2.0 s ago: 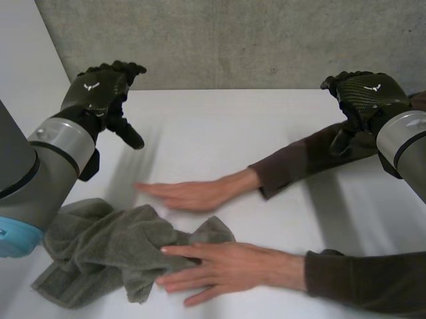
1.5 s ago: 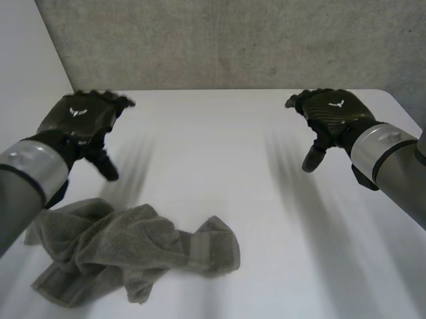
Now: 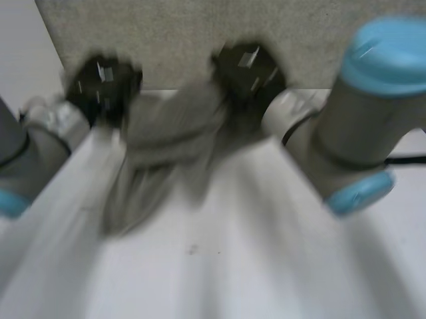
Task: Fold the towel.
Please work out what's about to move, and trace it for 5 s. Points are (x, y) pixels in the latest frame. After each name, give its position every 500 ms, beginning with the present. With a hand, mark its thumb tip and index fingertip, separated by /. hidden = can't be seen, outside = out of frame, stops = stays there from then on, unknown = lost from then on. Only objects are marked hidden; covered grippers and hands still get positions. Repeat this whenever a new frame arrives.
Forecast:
grey towel: (174, 148) (217, 171) (219, 197) (223, 213) (224, 215) (224, 215) (230, 191) (226, 65) (236, 155) (252, 184) (252, 189)
left robot hand: (121, 128)/(136, 103) (176, 187)/(186, 159) (181, 204)/(198, 170) (184, 180)/(201, 138) (194, 191)/(212, 156) (191, 195)/(207, 168) (189, 149)/(198, 133) (148, 96)/(154, 78) (133, 186)/(140, 169) (118, 201)/(132, 176) (117, 161)/(132, 127)
right robot hand: (233, 110)/(217, 81) (272, 179)/(252, 156) (295, 198)/(275, 167) (312, 188)/(292, 140) (317, 202)/(294, 155) (314, 214)/(290, 171) (312, 154)/(300, 132) (329, 97)/(315, 76) (320, 195)/(303, 175) (345, 207)/(321, 182) (345, 175)/(322, 131)

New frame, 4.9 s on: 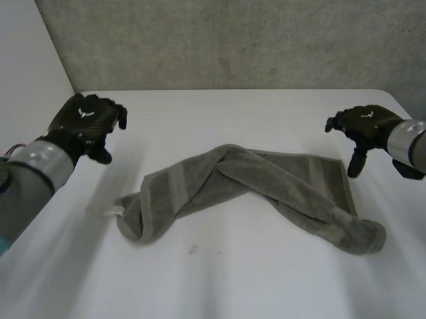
grey towel: (252, 189) (252, 189) (252, 188) (256, 183) (264, 175) (267, 123) (234, 91) (226, 150) (228, 160) (229, 153) (232, 144)
left robot hand: (108, 160)/(122, 127) (156, 167)/(169, 128) (159, 175)/(172, 136) (161, 181)/(175, 143) (164, 177)/(177, 147) (152, 108)/(160, 92) (140, 100)/(147, 87) (141, 205)/(157, 170) (153, 195)/(170, 163) (145, 169)/(159, 144) (131, 145)/(142, 127)
right robot hand: (352, 175)/(328, 130) (316, 175)/(302, 139) (318, 164)/(307, 143) (325, 145)/(313, 132) (337, 118)/(322, 104) (342, 106)/(331, 92) (319, 109)/(309, 97) (330, 155)/(318, 141) (332, 167)/(320, 152) (342, 145)/(331, 129) (355, 118)/(344, 101)

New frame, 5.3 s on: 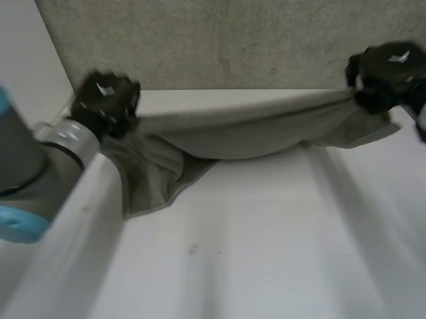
grey towel: (233, 140) (247, 172) (243, 46) (229, 145) (232, 157) (233, 158) (231, 159) (227, 180) (235, 189) (239, 154) (226, 61)
left robot hand: (123, 132)/(132, 118) (102, 102)/(111, 87) outside (133, 185)/(142, 171) (129, 190)/(139, 171) (135, 194)/(146, 175) (122, 201)/(135, 181) (87, 238)/(109, 208) (102, 231)/(124, 201) (132, 139)/(142, 121) (111, 77)/(123, 54)
right robot hand: (362, 104)/(351, 86) (389, 69)/(379, 47) outside (324, 196)/(310, 179) (342, 191)/(329, 176) (341, 196)/(328, 180) (346, 192)/(333, 176) (376, 186)/(357, 167) (382, 199)/(358, 180) (335, 120)/(324, 105) (354, 46)/(344, 27)

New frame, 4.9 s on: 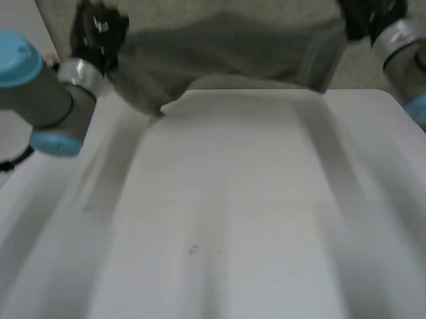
grey towel: (226, 53) (225, 117) (227, 161) (234, 173) (240, 184) (241, 184) (242, 171) (242, 177) (242, 177) (256, 178) (302, 186)
left robot hand: (111, 66)/(122, 43) (117, 152)/(131, 130) (111, 209)/(129, 187) (89, 226)/(111, 198) (77, 227)/(102, 197) (108, 172)/(125, 152) (122, 155)/(136, 132) (113, 152)/(134, 103) (115, 172)/(132, 115) (117, 185)/(132, 123) (116, 185)/(132, 122)
right robot hand: (354, 35)/(345, 17) (350, 122)/(338, 106) (359, 180)/(345, 165) (389, 193)/(373, 178) (402, 195)/(385, 179) (358, 160)/(341, 143) (346, 137)/(334, 116) (359, 118)/(345, 68) (363, 175)/(350, 147) (387, 193)/(374, 173) outside

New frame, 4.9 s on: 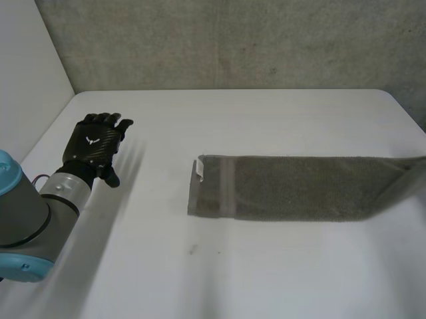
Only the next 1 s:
grey towel: (311, 187) (264, 185) (252, 185)
right robot hand: outside (194, 197)/(178, 181) (280, 208)/(263, 188)

